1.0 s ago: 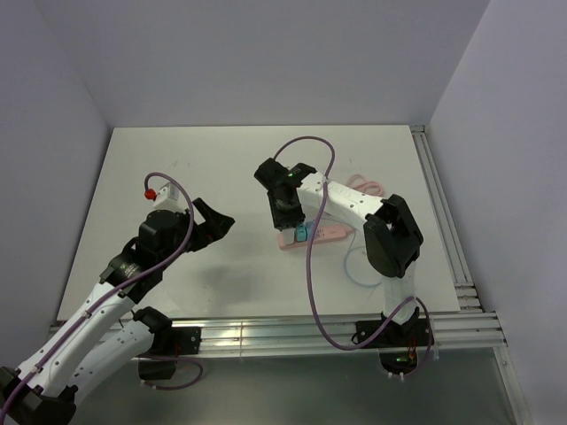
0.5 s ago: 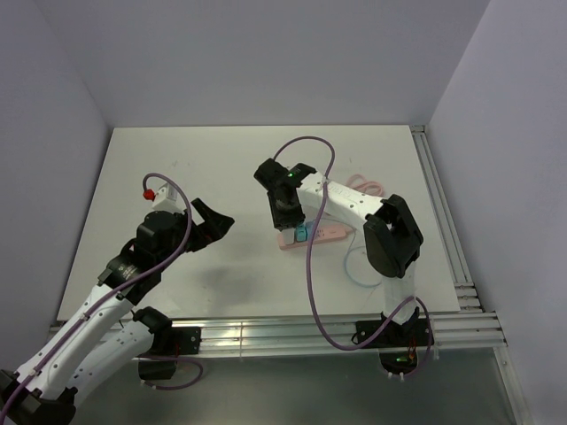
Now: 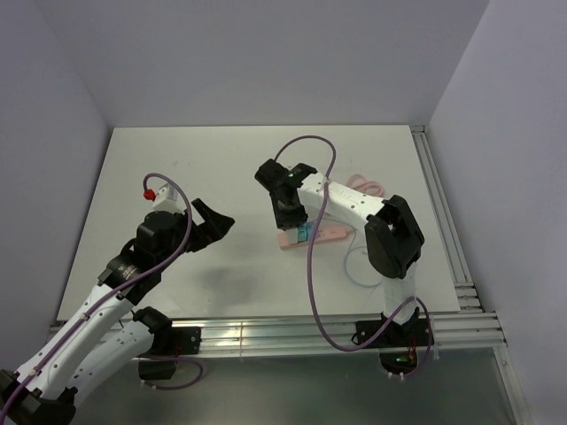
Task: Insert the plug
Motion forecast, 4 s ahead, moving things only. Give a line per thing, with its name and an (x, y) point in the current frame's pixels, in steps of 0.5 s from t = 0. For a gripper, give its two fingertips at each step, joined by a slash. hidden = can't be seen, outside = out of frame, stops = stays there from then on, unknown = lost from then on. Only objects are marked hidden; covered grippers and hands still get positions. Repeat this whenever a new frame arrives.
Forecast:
robot's left gripper: (209, 230)/(232, 219) (209, 230)/(232, 219) (208, 230)/(231, 219) (208, 230)/(231, 219) (208, 229)/(230, 219) (208, 231)/(231, 221) (208, 231)/(231, 221) (206, 235)/(229, 224) (200, 239)/(223, 227)
robot's right gripper: (286, 228)/(297, 226) (286, 229)/(297, 226) (286, 230)/(296, 227) (285, 231)/(296, 228) (286, 231)/(296, 229) (286, 236)/(296, 234) (285, 235)/(295, 233) (268, 226)/(294, 220) (293, 218)/(325, 215)

